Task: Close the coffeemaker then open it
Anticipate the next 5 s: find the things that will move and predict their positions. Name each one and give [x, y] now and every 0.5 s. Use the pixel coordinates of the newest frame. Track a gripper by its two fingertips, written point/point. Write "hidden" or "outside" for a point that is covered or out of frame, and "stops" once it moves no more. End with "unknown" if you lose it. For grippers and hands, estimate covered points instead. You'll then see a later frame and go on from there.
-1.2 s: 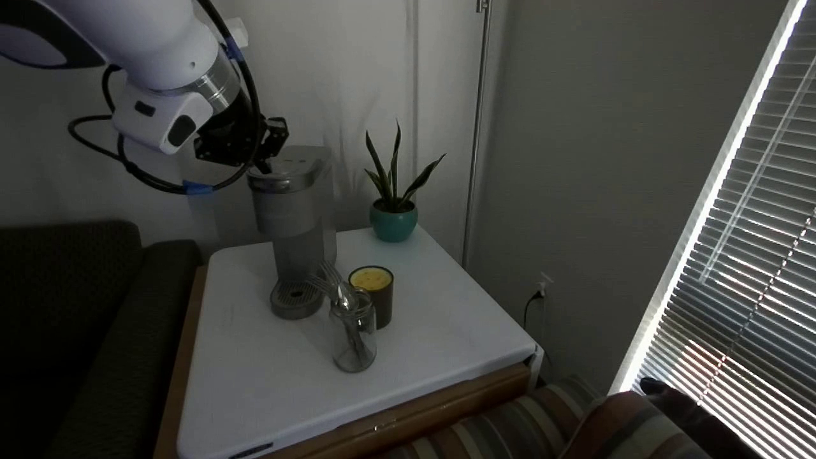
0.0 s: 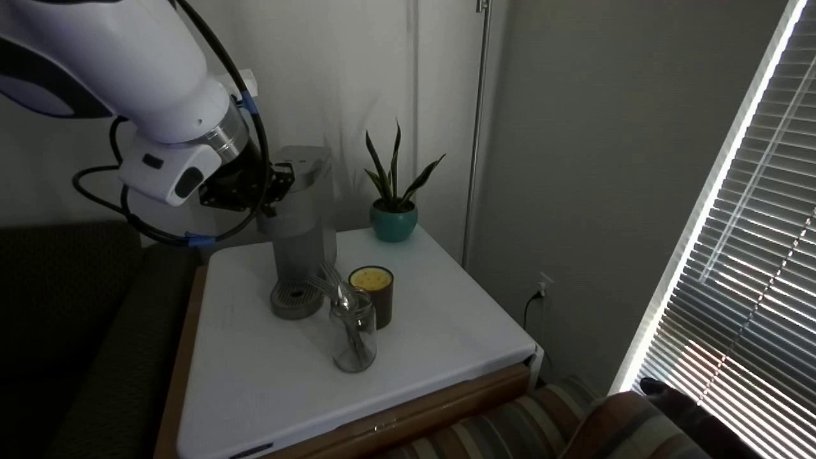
gripper: [271, 215]/[271, 215] [276, 212]/[276, 212] [281, 206]/[281, 206] [282, 204]/[282, 204] [286, 202]/[287, 202] [290, 200]/[290, 200] [293, 195]/[293, 194] [297, 180]/[298, 180] [299, 180]/[299, 179] [306, 193]/[306, 193] [300, 169]/[300, 169]

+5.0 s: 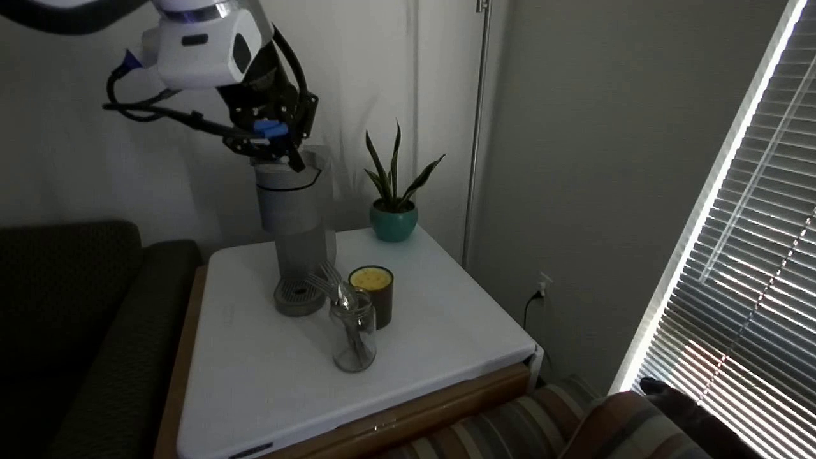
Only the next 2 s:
gripper: [300, 169]/[300, 169] [268, 126]/[268, 126] [256, 115]/[257, 114] [247, 118]/[259, 108] [233, 117]/[267, 89]

